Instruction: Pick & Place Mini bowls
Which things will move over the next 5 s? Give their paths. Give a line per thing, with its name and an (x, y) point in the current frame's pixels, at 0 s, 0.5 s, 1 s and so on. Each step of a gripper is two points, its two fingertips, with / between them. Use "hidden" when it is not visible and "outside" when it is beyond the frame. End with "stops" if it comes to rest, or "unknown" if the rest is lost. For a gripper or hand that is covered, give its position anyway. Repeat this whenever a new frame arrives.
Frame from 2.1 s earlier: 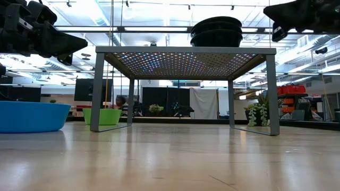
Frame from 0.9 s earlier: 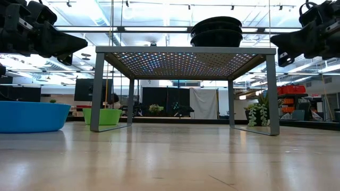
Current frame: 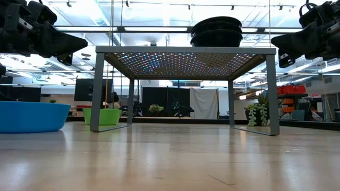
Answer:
robot's right gripper: (273, 39)/(272, 40) (273, 39)/(271, 40) (273, 26)/(273, 26) (277, 5)/(276, 5) outside outside outside outside outside stops

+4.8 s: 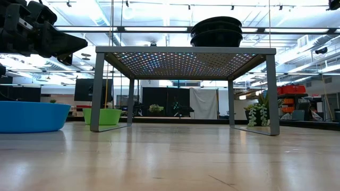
robot's left gripper: (87, 44)/(86, 43) (87, 44)/(86, 43) (87, 44)/(86, 43) (87, 43)/(86, 41) (82, 7)/(80, 4) outside outside outside outside outside outside

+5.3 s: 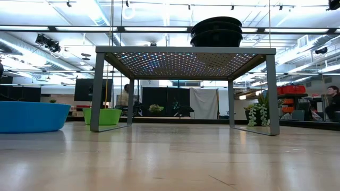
robot's left gripper: outside outside outside outside outside (112, 6)/(112, 6) (106, 15)/(106, 15) (105, 17)/(105, 17) (102, 22)/(102, 22) (98, 44)/(98, 44) (96, 64)/(96, 63)

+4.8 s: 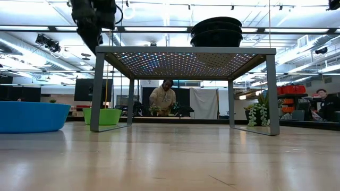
green bowl: (103, 117) (103, 117) (103, 117) (103, 117) (103, 117) (103, 117) (103, 117) (101, 117) (99, 116) (97, 116) (98, 108)
robot's left gripper: (98, 57)/(98, 57) (93, 75)/(90, 72) (92, 90)/(85, 88) (96, 105)/(91, 103) (104, 105)/(98, 104) (106, 105)/(101, 105) (103, 108)/(99, 109) (102, 109)/(100, 109) (96, 112)/(96, 112) (96, 112)/(96, 112) (95, 100)/(95, 100)

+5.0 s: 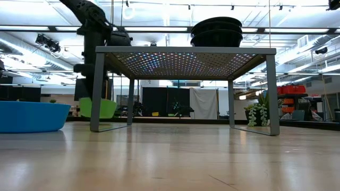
green bowl: (98, 108) (105, 86) (108, 61) (123, 46) (138, 32) (151, 27) (156, 33) (159, 40) (158, 42) (158, 44) (157, 45)
robot's left gripper: (95, 100)/(95, 100) (103, 78)/(103, 78) (109, 52)/(109, 52) (120, 31)/(120, 31) (126, 20)/(126, 19) (135, 18)/(135, 18) (138, 28)/(138, 28) (139, 35)/(139, 35) (138, 39)/(138, 39) stops

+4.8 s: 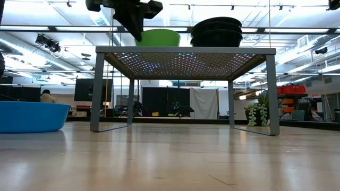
green bowl: (157, 45) (157, 46) (157, 45) (155, 37) (150, 34) (146, 32) (146, 38) (148, 50) (147, 53) stops
robot's left gripper: (140, 40)/(140, 40) (140, 40)/(140, 40) (141, 39)/(141, 39) (139, 29)/(139, 29) (139, 20)/(138, 20) (130, 25)/(130, 25) (129, 37)/(129, 37) (127, 45)/(127, 45) (127, 47)/(126, 47) (129, 46)/(124, 47) (131, 45)/(123, 46)

